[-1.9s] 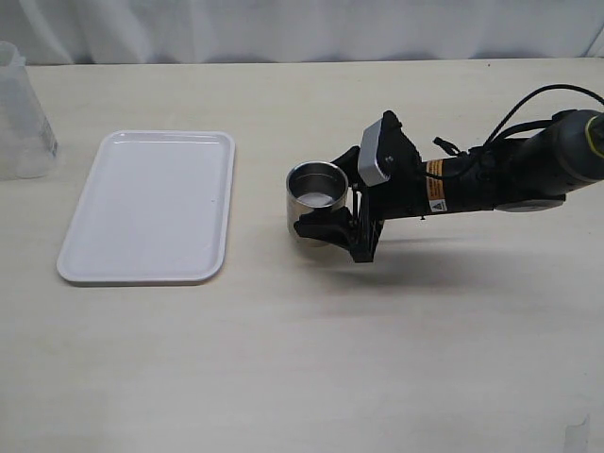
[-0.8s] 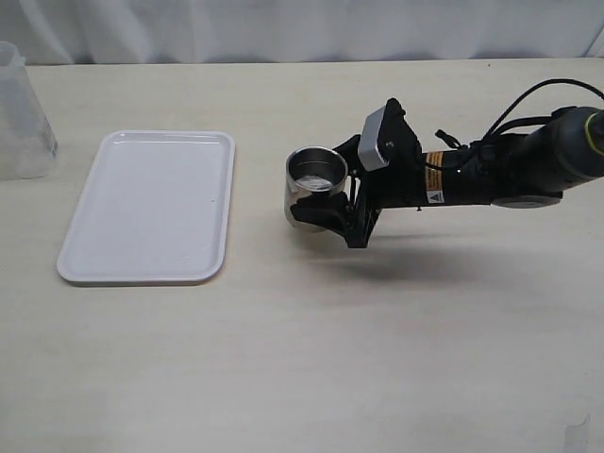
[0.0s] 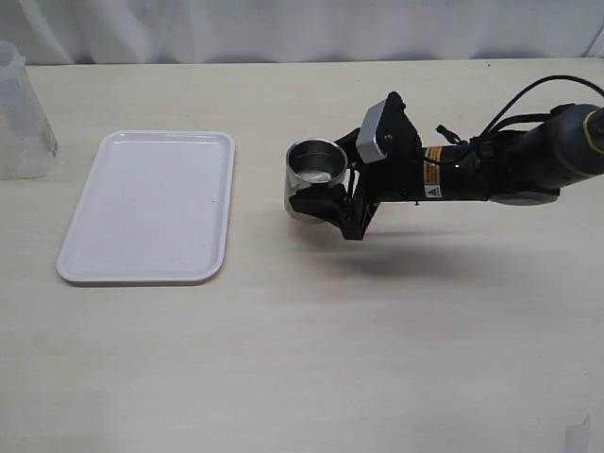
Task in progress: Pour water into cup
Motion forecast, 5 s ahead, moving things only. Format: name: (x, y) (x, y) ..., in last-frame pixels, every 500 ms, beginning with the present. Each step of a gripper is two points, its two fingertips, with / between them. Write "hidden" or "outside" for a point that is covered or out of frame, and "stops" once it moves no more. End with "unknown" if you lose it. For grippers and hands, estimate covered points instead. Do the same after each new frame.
stainless steel cup: (315, 181) (255, 161) (191, 166) (168, 180) (156, 193) stops
robot's right gripper: (284, 201)/(301, 159) (223, 183)/(242, 137) (160, 192)/(181, 149) (127, 217)/(148, 176) (124, 223)/(151, 169) (120, 219)/(149, 162) (92, 164)/(129, 106) (90, 59)/(98, 48) (82, 4)/(84, 1) outside outside

